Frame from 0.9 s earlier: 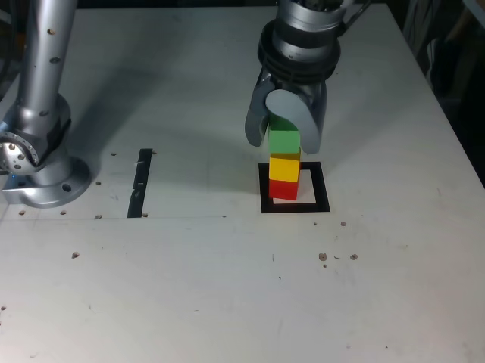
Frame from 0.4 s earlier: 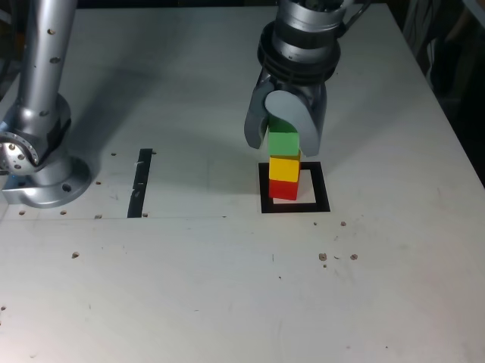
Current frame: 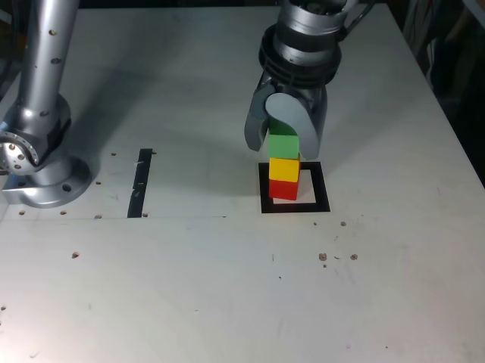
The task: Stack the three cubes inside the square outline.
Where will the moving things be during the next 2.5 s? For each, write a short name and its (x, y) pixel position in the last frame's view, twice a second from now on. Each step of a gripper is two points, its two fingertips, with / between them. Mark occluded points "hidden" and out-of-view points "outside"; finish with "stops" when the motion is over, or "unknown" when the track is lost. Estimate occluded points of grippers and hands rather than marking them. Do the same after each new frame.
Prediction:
gripper: (308, 157)/(269, 145) (331, 160)/(264, 139) (318, 143)/(249, 123) (242, 152)/(170, 133) (188, 182)/(122, 167) (167, 187)/(103, 171)

